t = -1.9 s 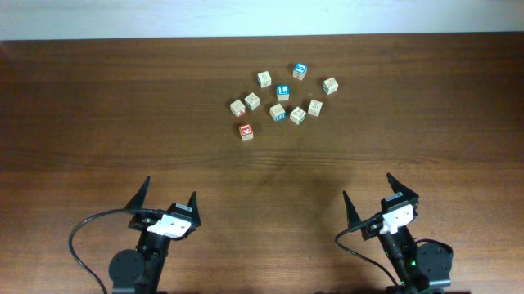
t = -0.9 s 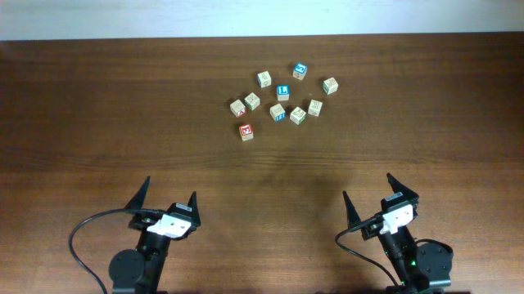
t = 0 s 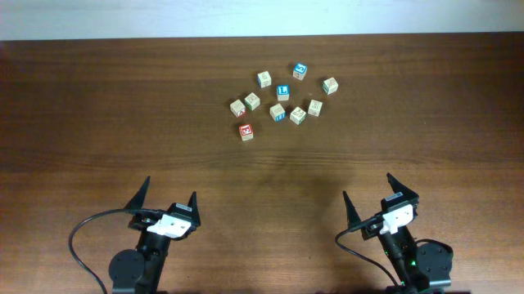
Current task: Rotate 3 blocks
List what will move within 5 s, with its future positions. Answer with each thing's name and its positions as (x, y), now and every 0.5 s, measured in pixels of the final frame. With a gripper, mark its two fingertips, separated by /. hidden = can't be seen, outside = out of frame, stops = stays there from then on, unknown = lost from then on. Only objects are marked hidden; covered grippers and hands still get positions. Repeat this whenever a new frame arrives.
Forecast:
cream wooden block: (315, 108) (315, 108) (315, 108) (315, 108) (315, 108) (315, 108) (315, 108) (315, 108) (315, 108) hidden (319, 125)
robot's left gripper: (150, 178)/(192, 192) (149, 177)/(191, 191) (164, 177)/(204, 197) (160, 169)/(202, 190) (159, 114)/(199, 141) (174, 94)/(206, 116) (193, 106)/(222, 123) (149, 93)/(190, 84) stops
robot's right gripper: (346, 196)/(386, 178) (349, 194)/(389, 178) (349, 194)/(389, 178) (363, 187)/(409, 173) (370, 168)/(417, 153) (359, 130)/(400, 119) (335, 111)/(367, 115) (313, 91)/(338, 98) (304, 96)/(321, 100) (310, 102)/(321, 105) (314, 128)/(324, 129)

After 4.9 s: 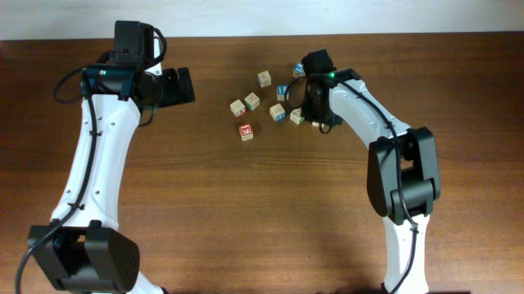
cream wooden block: (318, 120) (323, 147) (325, 158) stops
green-sided wooden block: (298, 116) (298, 116) (298, 116) hidden (300, 118) (296, 143) (303, 157) (307, 158) stops
blue-sided wooden block: (278, 113) (278, 113) (278, 113) (278, 113) (278, 113) (278, 113) (278, 113) (278, 113) hidden hidden (285, 155)
robot's right gripper: (313, 117)/(324, 119) (318, 158)/(331, 158) (301, 120)/(325, 117) (289, 109)/(312, 99) (294, 113)/(303, 111) (291, 142)/(300, 142) (299, 157)/(308, 158) (286, 119)/(309, 118) (267, 114)/(286, 108) (278, 127)/(288, 125) (278, 161)/(291, 160)

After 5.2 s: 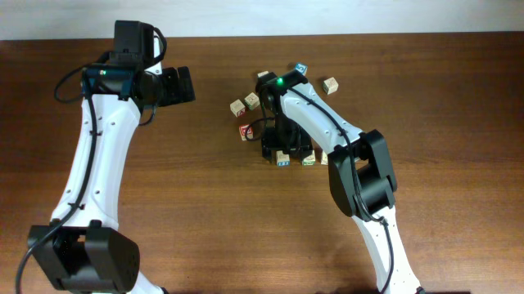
cream wooden block: (327, 158) (327, 158) (327, 158) (327, 158) (324, 158) (316, 158) (309, 160) stops
green-sided wooden block: (308, 158) (308, 158) (308, 158) (308, 158) (307, 158) (304, 160) (296, 165) stops
blue-sided wooden block: (282, 158) (282, 158) (282, 158) (282, 158) (282, 158) (282, 158) (282, 158) (282, 159) (279, 164) (279, 169) (281, 171)
robot's left gripper: (147, 95)/(189, 86) (127, 81)/(175, 70) (146, 103)/(176, 96) (172, 113)/(200, 107) (174, 116)/(202, 110) (174, 116)/(203, 110) (174, 116)/(203, 110) (170, 113)/(201, 107) (147, 114)/(178, 104) stops
robot's right gripper: (272, 162)/(299, 160) (294, 92)/(327, 89) (356, 144)/(369, 146) (340, 149)/(346, 150) (330, 153)/(335, 153) (321, 148)/(326, 148) (308, 149)/(314, 150) (280, 142)/(288, 142) (275, 151)/(283, 151) (277, 162)/(284, 162) (284, 155)/(293, 155)

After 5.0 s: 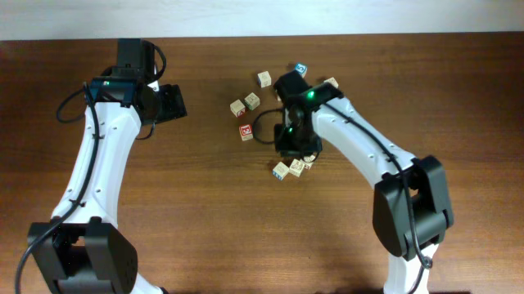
cream wooden block: (308, 161) (308, 162) (309, 163) hidden hidden hidden hidden hidden hidden (334, 150) (334, 150)
green-sided wooden block: (296, 167) (296, 167) (295, 167) (293, 166) (290, 165) hidden hidden hidden hidden (323, 153) (323, 153)
blue-sided wooden block: (281, 171) (281, 171) (281, 171) (280, 171) (280, 171) hidden hidden hidden hidden (310, 155) (310, 155)
robot's left gripper: (148, 114)/(179, 105) (156, 115)/(186, 106) (156, 115)/(186, 106) (156, 115)/(186, 106) (143, 112)/(175, 102) (104, 115)/(135, 99) stops
robot's right gripper: (284, 155)/(293, 155) (317, 172)/(326, 172) (306, 169)/(314, 169) (299, 177)/(307, 176) (292, 165)/(300, 164) (260, 181)/(260, 180) (270, 175)/(270, 175) (279, 166)/(279, 166) (296, 154)/(296, 154) (295, 133)/(306, 133) (319, 134)/(331, 134)

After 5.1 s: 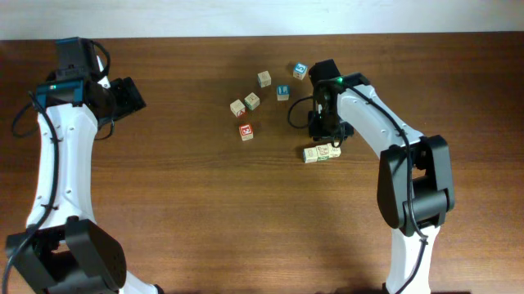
robot's left gripper: (107, 114)/(138, 98) (107, 114)/(138, 98) (144, 86)/(174, 77) (197, 98)/(224, 96) (203, 110)/(230, 107) (203, 109)/(230, 107) stops
robot's right gripper: (319, 137)/(331, 137) (318, 141)/(330, 141) (340, 88)/(356, 89) (353, 141)/(363, 141) (331, 172)/(340, 172) (326, 166)/(334, 167) (326, 161)/(335, 161) (325, 158)/(334, 158) (322, 155)/(330, 155) (312, 165)/(320, 165) (309, 163)/(317, 163)

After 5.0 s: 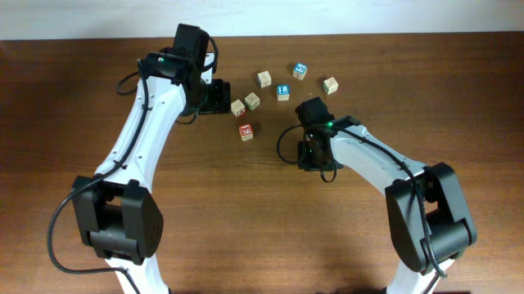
cream wooden block: hidden (335, 152) (335, 152) (331, 153) (316, 155) (311, 154) stops
green-sided wooden block: hidden (323, 152) (323, 152) (319, 152) (304, 154) (299, 154) stops
blue-sided wooden block: hidden (309, 154) (309, 154) (306, 154) (292, 154) (287, 154) stops
robot's left gripper: (201, 106)/(229, 103) (201, 106)/(229, 104) (245, 121)/(245, 121) (255, 128)/(255, 128) (254, 127)/(254, 127) (216, 115)/(216, 115) stops
robot's right gripper: (309, 163)/(317, 163) (314, 168)/(320, 168) (354, 141)/(354, 141) (341, 147)/(341, 148) (320, 154)/(320, 154) (308, 128)/(315, 130) (301, 137)/(308, 138) (302, 142)/(310, 142) (302, 142)/(310, 142) (299, 144)/(307, 143) (298, 124)/(309, 124)

